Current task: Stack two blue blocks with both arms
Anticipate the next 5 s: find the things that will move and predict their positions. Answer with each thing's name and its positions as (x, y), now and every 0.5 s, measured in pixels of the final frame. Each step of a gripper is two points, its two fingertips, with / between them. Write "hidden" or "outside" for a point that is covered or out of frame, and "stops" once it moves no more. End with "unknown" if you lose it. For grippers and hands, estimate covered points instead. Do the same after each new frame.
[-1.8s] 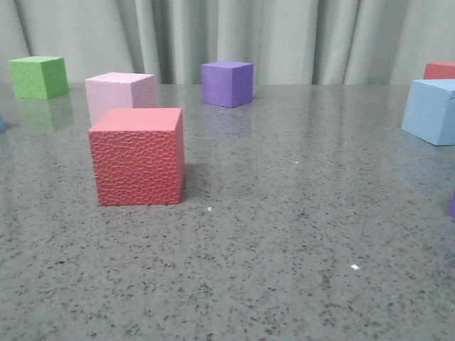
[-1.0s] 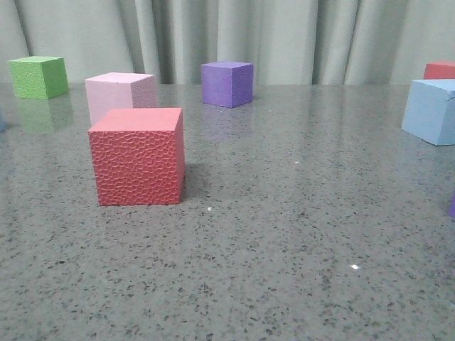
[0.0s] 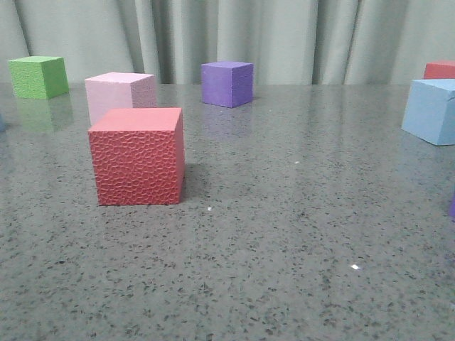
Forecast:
light blue block: (434, 112) (434, 112) (434, 112) (434, 112) (434, 112) (434, 112) (434, 112) (434, 112) (434, 112) (421, 74) (359, 40)
robot's right gripper: outside outside outside outside outside outside (435, 55)/outside (420, 100)/outside (425, 103)/outside (415, 77)/outside (337, 17)/(379, 28)

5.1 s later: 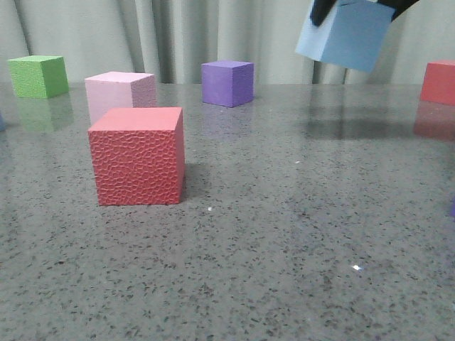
light blue block: (345, 34) (293, 62) (272, 80) (274, 91) (273, 98) (271, 104) (269, 109) stops
robot's right gripper: (320, 20)/(362, 32) (251, 52)/(291, 68) (251, 70)/(290, 84) (252, 80)/(291, 93) (252, 86)/(291, 99) (251, 87)/(292, 100) (246, 85)/(297, 101) (239, 32)/(291, 49) outside outside outside

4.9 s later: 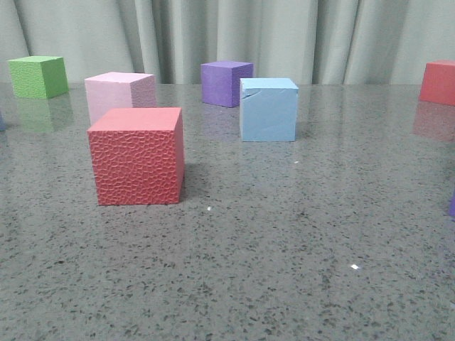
light blue block: (1, 121) (1, 121) (1, 121) (1, 121) (1, 121) (1, 121) (1, 121) (2, 118) (2, 115) (12, 80) (29, 24)

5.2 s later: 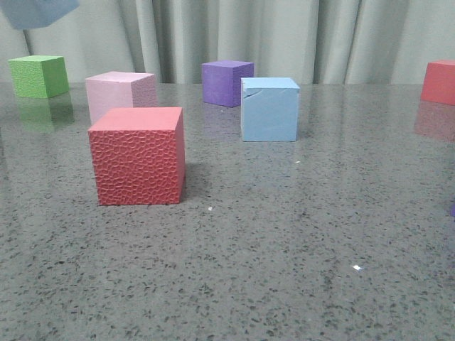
light blue block: (36, 2) (127, 0) (223, 0) (235, 0) (246, 1) (255, 3) (267, 12) (266, 26) (262, 33) (258, 39) (257, 43)
robot's left gripper: outside outside outside outside outside outside outside outside/(247, 5) outside/(247, 5) (232, 9)/(241, 17) (232, 10)/(241, 18)

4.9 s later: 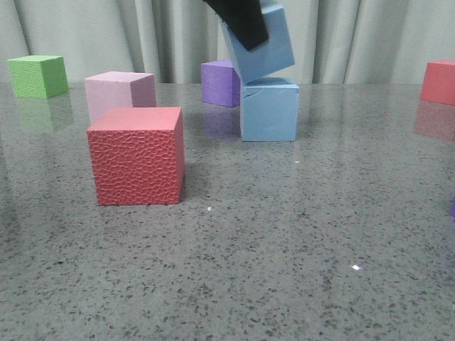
light blue block: (257, 43) (258, 43) (259, 43) (259, 44) (259, 45) (259, 45) (262, 53) stops
robot's left gripper: (232, 10)/(241, 18) (234, 9)/(242, 17) (234, 9)/(242, 17) (234, 16)/(241, 25) (235, 16)/(241, 25) (235, 15)/(242, 25) (233, 13)/(244, 28) (234, 2)/(246, 18) outside outside outside

